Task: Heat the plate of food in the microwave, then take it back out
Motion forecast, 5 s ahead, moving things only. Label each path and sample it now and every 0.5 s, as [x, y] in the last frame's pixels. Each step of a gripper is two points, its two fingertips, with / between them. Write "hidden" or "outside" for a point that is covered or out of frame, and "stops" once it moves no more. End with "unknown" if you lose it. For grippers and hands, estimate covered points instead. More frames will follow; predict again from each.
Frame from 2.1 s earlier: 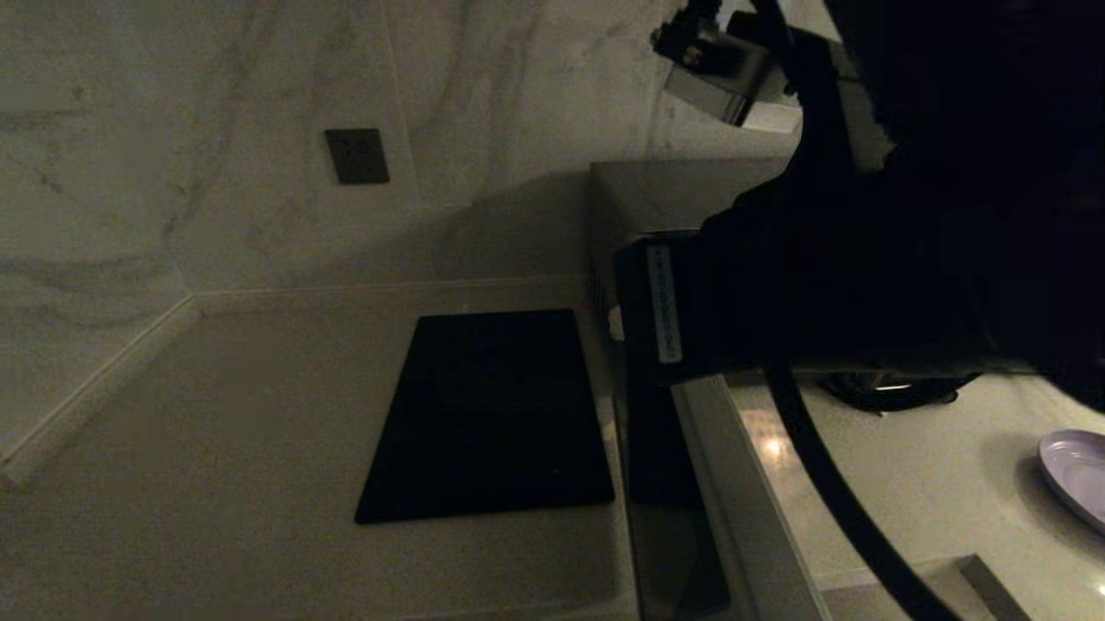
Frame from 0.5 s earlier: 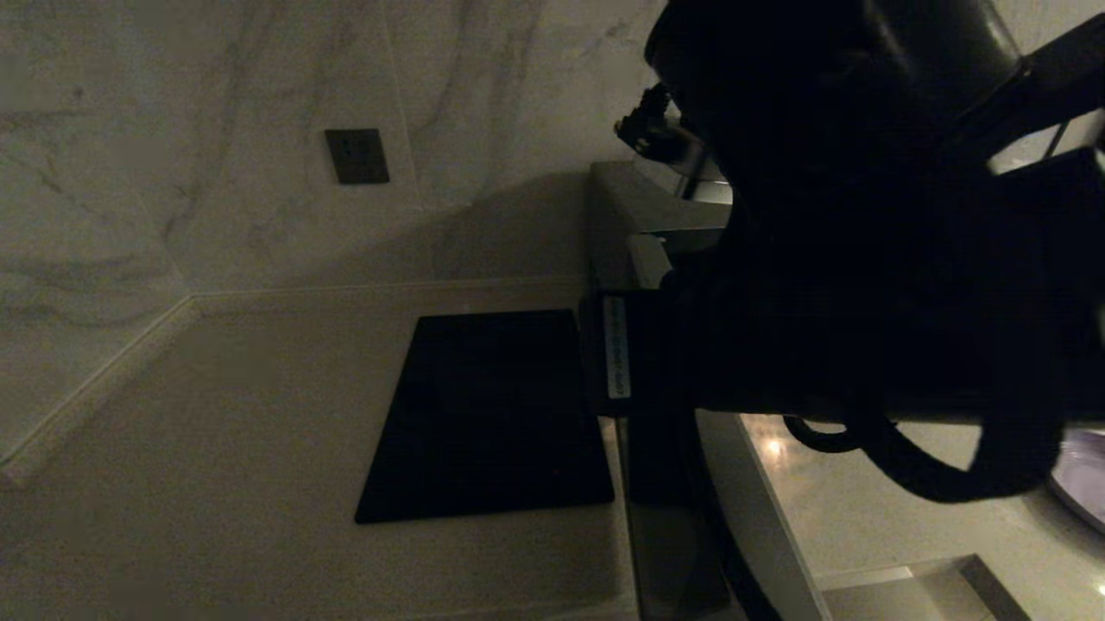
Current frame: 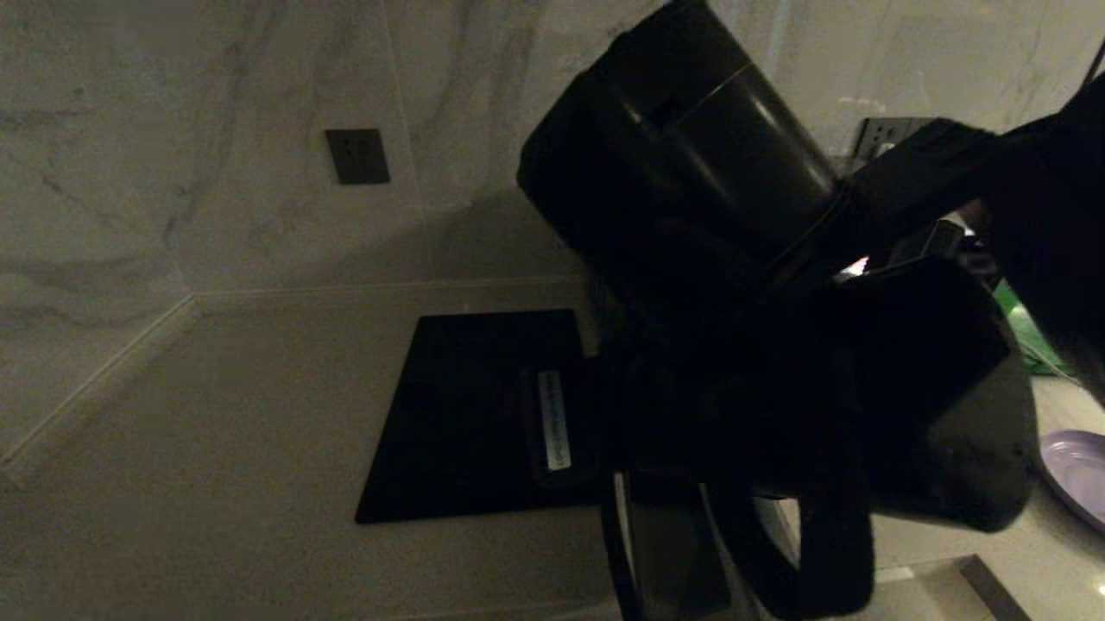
microwave door: [694, 480] [694, 480] [700, 481] [721, 481] [750, 479] [779, 476] [812, 466] [837, 451] [848, 438] [852, 427] [854, 415]
robot's right gripper: [574, 413]/[578, 413] [598, 393]/[601, 392] [636, 387]/[639, 387] [657, 406]/[660, 405] [674, 399]/[677, 399] [709, 402]/[712, 402] [738, 394]/[741, 394] [775, 366]/[778, 366] [827, 363]/[830, 363] [910, 389]/[913, 389] [969, 405]/[973, 406]

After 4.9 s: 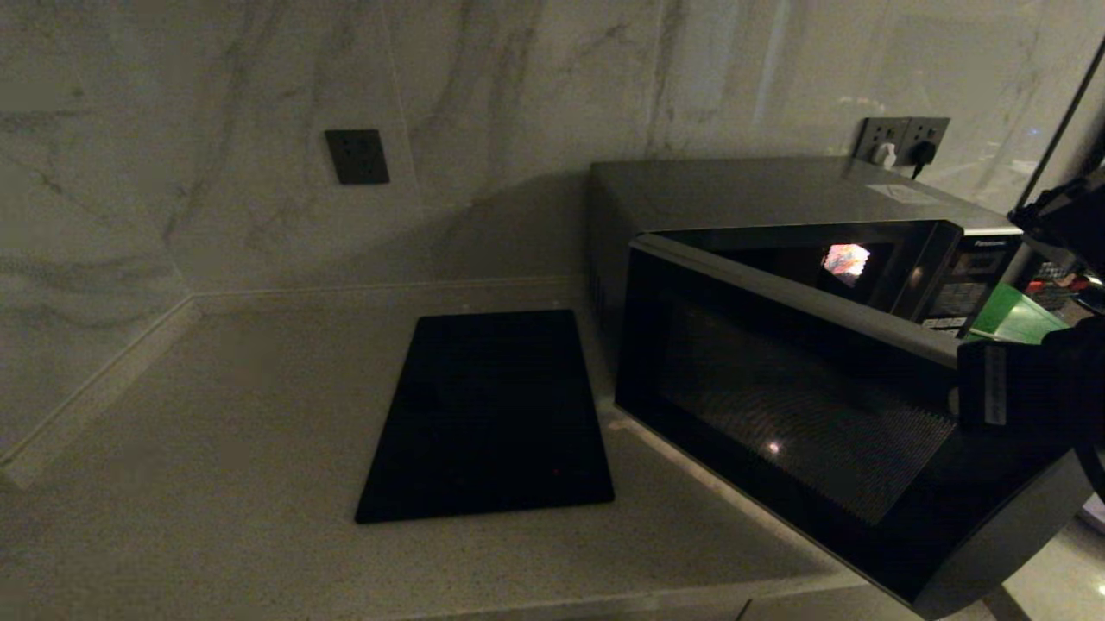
microwave door: [855, 417] [853, 403] [851, 397] [847, 388] [845, 383] [845, 381] [842, 371] [835, 354] [831, 346] [823, 339] [805, 326]
robot's right gripper: [967, 405]/[970, 406] [961, 382]/[965, 383] [969, 396]/[973, 396] [968, 391]/[971, 391] [956, 393]/[960, 393] [950, 397]/[954, 397] [924, 386]/[928, 387] [932, 354]/[935, 355] [943, 315]/[946, 315] [931, 300]/[934, 300] [914, 281]/[917, 281]

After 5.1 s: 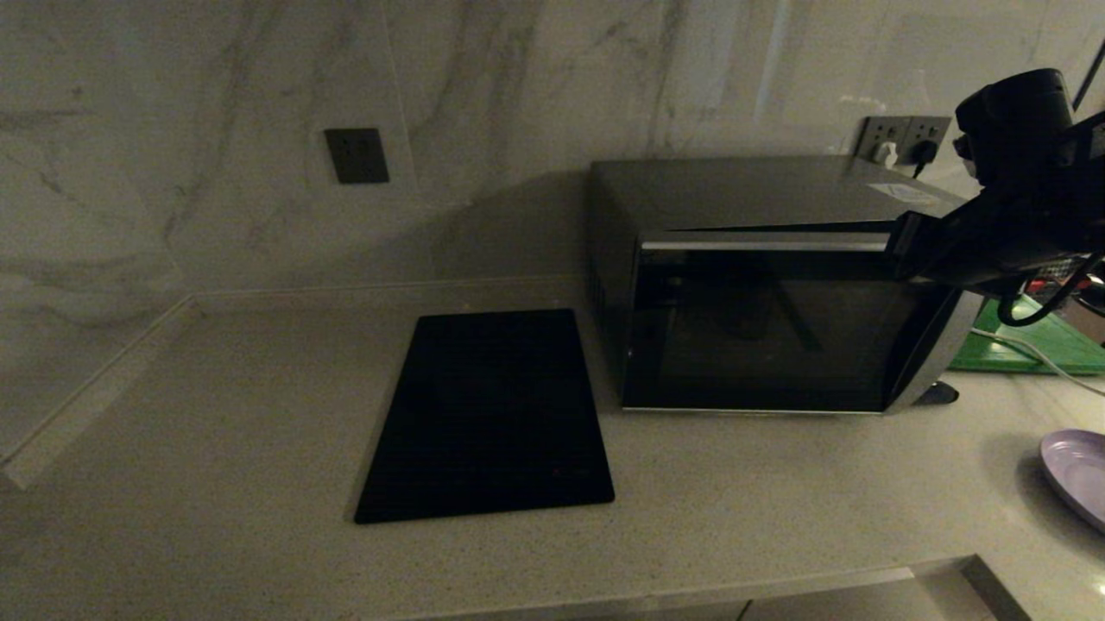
robot's right gripper: [908, 278]/[911, 279] [894, 261]/[896, 262] [893, 258]/[895, 259] [894, 259]/[896, 260] [889, 248]/[891, 249] [909, 240]/[911, 241] [993, 264]/[996, 265] outside [1098, 259]/[1100, 261] [1020, 293]/[1021, 295] [1035, 302]/[1035, 304]

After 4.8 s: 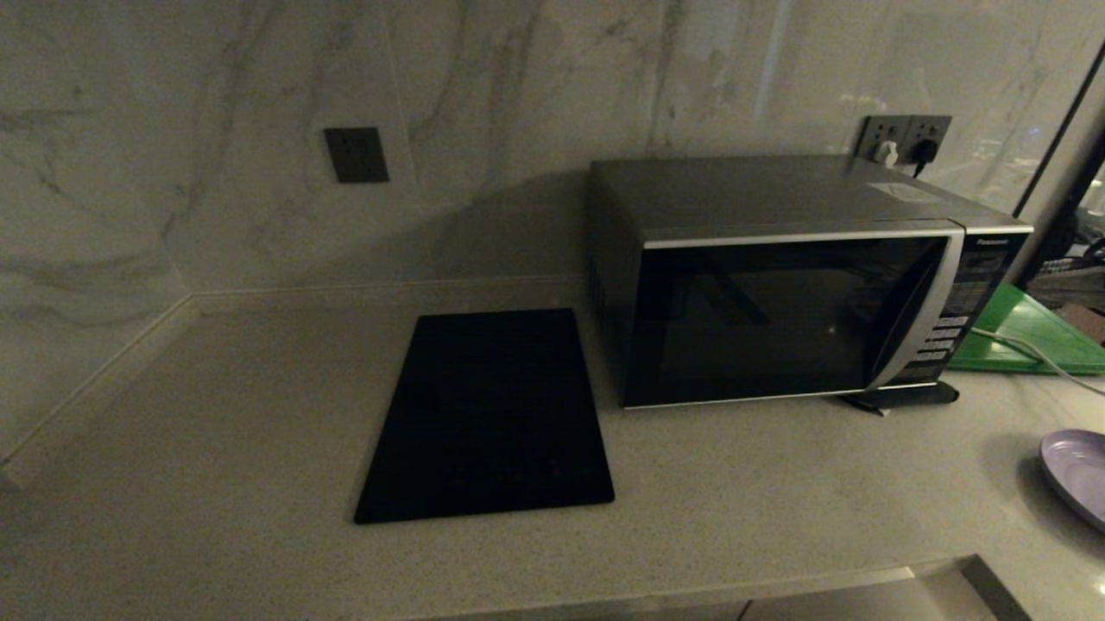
robot's right gripper: [1030, 291]/[1031, 293] [1028, 335]/[1029, 337] [1004, 365]/[1004, 367] [985, 380]/[986, 382] [973, 384]/[974, 385] [970, 409]/[971, 411] [1027, 419]/[1028, 422] outside outside outside outside

